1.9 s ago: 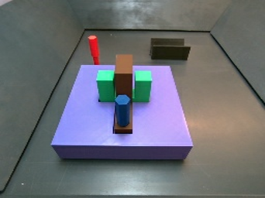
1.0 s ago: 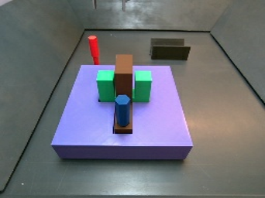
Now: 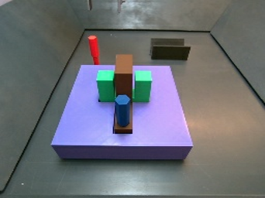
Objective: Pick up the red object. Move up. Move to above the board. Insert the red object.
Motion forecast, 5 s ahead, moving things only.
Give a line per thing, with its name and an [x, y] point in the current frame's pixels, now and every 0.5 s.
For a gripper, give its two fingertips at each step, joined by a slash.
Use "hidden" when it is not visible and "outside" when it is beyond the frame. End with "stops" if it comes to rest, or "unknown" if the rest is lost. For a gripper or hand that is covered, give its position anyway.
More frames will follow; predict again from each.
gripper: [118, 11]/[91, 9] [117, 11]/[90, 9] [117, 11]/[90, 9] [117, 13]/[89, 11] [113, 19]/[84, 17] [111, 23]/[82, 20] [110, 25]/[80, 22] [109, 26]/[80, 23] [109, 33]/[80, 30] [109, 43]/[80, 42] [109, 48]/[80, 47]

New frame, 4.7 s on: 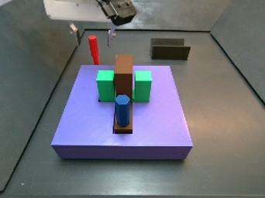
red peg: [94, 52] [94, 52] [94, 52] [94, 52] [94, 52] [93, 49] [90, 30] [86, 11] hidden hidden hidden
gripper: [109, 46]/[79, 45] [108, 48]/[79, 47] [102, 49]/[85, 48] [99, 49]/[86, 49] [100, 48]/[87, 48] [99, 48]/[86, 47] [97, 31]/[83, 31] outside outside outside outside

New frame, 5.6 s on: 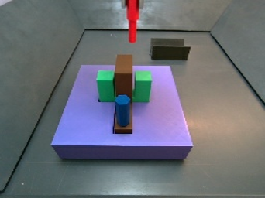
red peg: [132, 15] [130, 33] [128, 48] [126, 49] [125, 49] [123, 50] [121, 50] [125, 55] [125, 61] [125, 63] [123, 65]
gripper: [142, 7]/[122, 6] [138, 30]/[121, 30] [135, 42]/[118, 42] [133, 46]/[116, 45] [132, 45]/[115, 44] [132, 45]/[115, 44] [128, 45]/[112, 44] [133, 51]/[116, 49] [134, 59]/[118, 57] [134, 59]/[119, 57] [130, 63]/[115, 59]

